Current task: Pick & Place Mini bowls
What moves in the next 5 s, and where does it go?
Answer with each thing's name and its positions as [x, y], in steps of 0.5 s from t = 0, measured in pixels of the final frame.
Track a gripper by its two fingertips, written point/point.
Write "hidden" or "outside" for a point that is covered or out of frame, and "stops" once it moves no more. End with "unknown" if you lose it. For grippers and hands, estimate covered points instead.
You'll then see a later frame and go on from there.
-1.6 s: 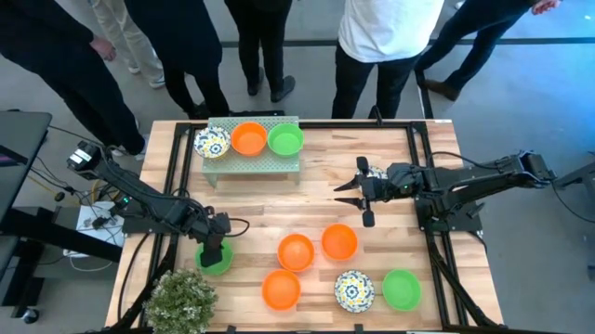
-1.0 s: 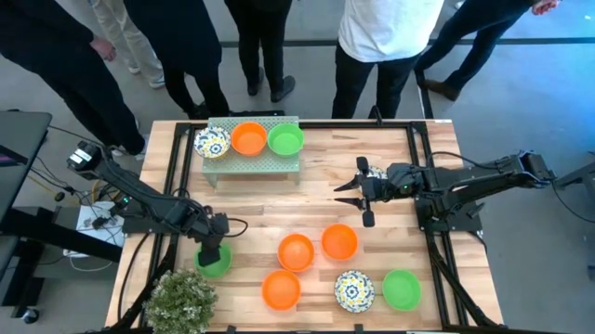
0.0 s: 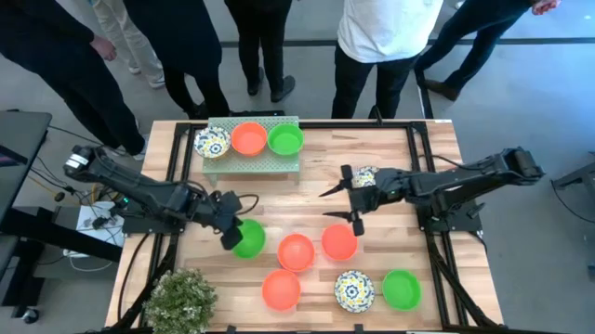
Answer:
green bowl: [246, 238] [253, 229] [258, 221] [259, 220] [262, 217] [272, 210] [277, 184] [282, 159] [286, 138] stops
robot's left gripper: [241, 222]/[241, 223] [248, 210]/[248, 211] [248, 210]/[248, 211] [249, 209]/[249, 209] [251, 206]/[253, 207] [251, 204]/[256, 209] [252, 204]/[257, 208] [253, 204]/[257, 208] [254, 204]/[259, 208] stops
robot's right gripper: [322, 215]/[319, 198] [292, 233]/[285, 219] [272, 243]/[263, 232] [271, 235]/[265, 227] [270, 231]/[270, 230] [283, 229]/[283, 229] [302, 203]/[301, 203] [298, 163]/[298, 163] [290, 156]/[290, 156] stops

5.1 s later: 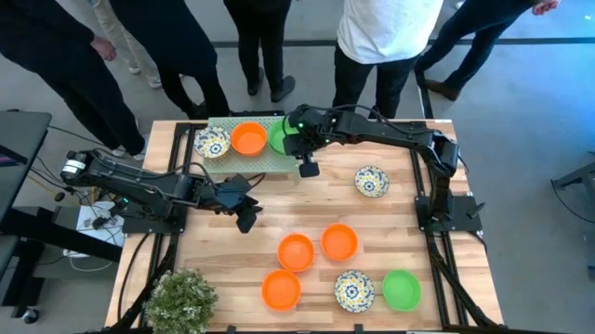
robot's left gripper: [258, 203]/[261, 209] [258, 203]/[261, 209] [258, 204]/[261, 209] [258, 211]/[261, 217] [259, 214]/[262, 222] [261, 224]/[262, 232] [264, 248]/[263, 257] [274, 271]/[272, 279] stops
robot's right gripper: [288, 154]/[287, 153] [286, 154]/[285, 149] [280, 161]/[278, 153] [290, 164]/[287, 156] [338, 191]/[335, 183] [347, 229]/[344, 222] [338, 255]/[336, 248] [335, 249]/[333, 242] stops

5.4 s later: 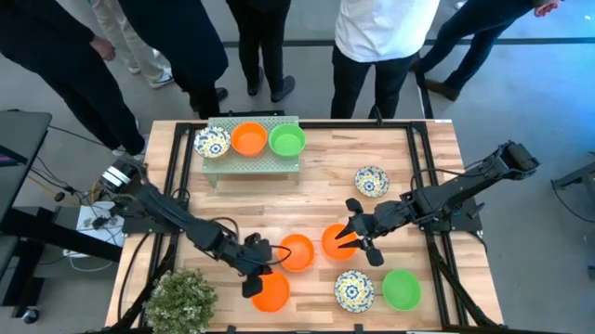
orange bowl: [270, 291] [261, 232] [252, 172] [246, 134] [245, 134] [247, 137] stops
robot's left gripper: [271, 272]/[271, 272] [258, 223]/[258, 223] [236, 146]/[236, 146] [231, 126]/[231, 126] [229, 128]/[229, 128] [234, 132]/[235, 133] [234, 131]/[237, 132] [238, 132]/[240, 134] [262, 190]/[262, 194] [276, 235]/[276, 239] [278, 236]/[278, 241]
robot's right gripper: [338, 247]/[335, 239] [338, 247]/[335, 239] [338, 247]/[335, 239] [338, 247]/[335, 239] [338, 247]/[335, 239] [338, 247]/[335, 239] [338, 247]/[335, 239] [338, 247]/[335, 239] [337, 246]/[334, 239] [337, 246]/[335, 239] [355, 212]/[356, 206]

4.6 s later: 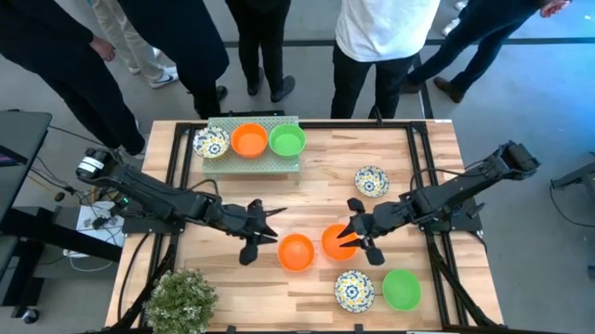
blue and yellow patterned bowl: [372, 181] [372, 181] [372, 181] hidden hidden [351, 193] [311, 218] [290, 224] [288, 224] [285, 223] [282, 219]
robot's left gripper: [277, 237]/[277, 241] [278, 236]/[278, 241] [279, 236]/[278, 241] [279, 236]/[278, 241] [279, 236]/[278, 241] [280, 236]/[279, 241] [286, 225]/[285, 236] [282, 234]/[278, 245] stops
robot's right gripper: [339, 245]/[337, 238] [361, 204]/[363, 198] [366, 192]/[368, 187] [365, 195]/[368, 190] [368, 192]/[368, 192] [349, 209]/[349, 208] [318, 239]/[318, 239] [301, 242]/[301, 241] [296, 241]/[296, 240] [293, 240]/[290, 234] [301, 223]/[295, 209]

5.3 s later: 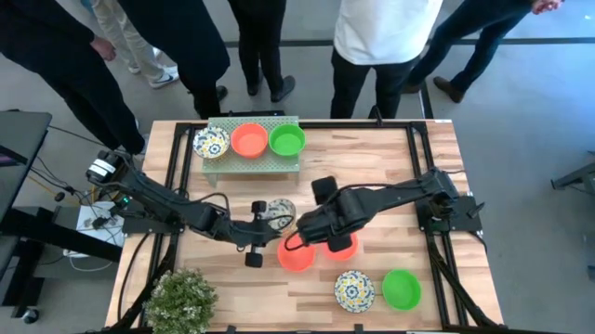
blue and yellow patterned bowl: [279, 214] [263, 190] [214, 145] [210, 140] hidden hidden hidden hidden hidden hidden hidden
robot's left gripper: [281, 235]/[281, 236] [268, 210]/[268, 211] [228, 160]/[228, 161] [217, 148]/[218, 148] [222, 151]/[223, 152] [221, 152]/[222, 153] [222, 152]/[223, 153] [222, 150]/[225, 154] [223, 145]/[227, 150] [226, 147]/[229, 152] [235, 146]/[238, 152]
robot's right gripper: [325, 216]/[322, 202] [349, 195]/[350, 179] [348, 207]/[350, 194] [342, 209]/[344, 196] [342, 203]/[344, 191] stops

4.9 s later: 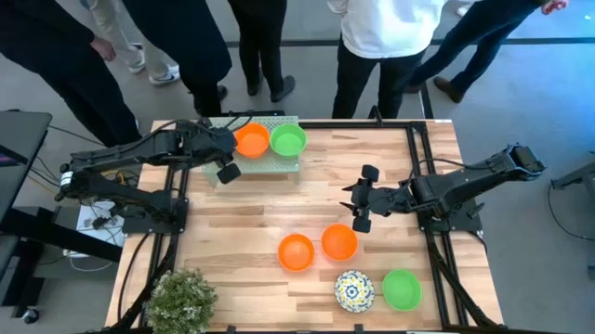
orange bowl: [296, 252] [296, 252] [296, 252] [296, 252] [296, 251] [294, 245] [279, 210] [262, 162] [254, 143] [249, 133] [250, 136]
robot's left gripper: [231, 143]/[234, 149] [252, 183]/[254, 190] [273, 227]/[272, 234] [281, 264]/[278, 270] [285, 260]/[283, 266] [285, 258]/[283, 262] [285, 238]/[285, 238] [263, 164]/[263, 164] [258, 141]/[259, 141] [258, 146]/[258, 147] [259, 148]/[259, 148]

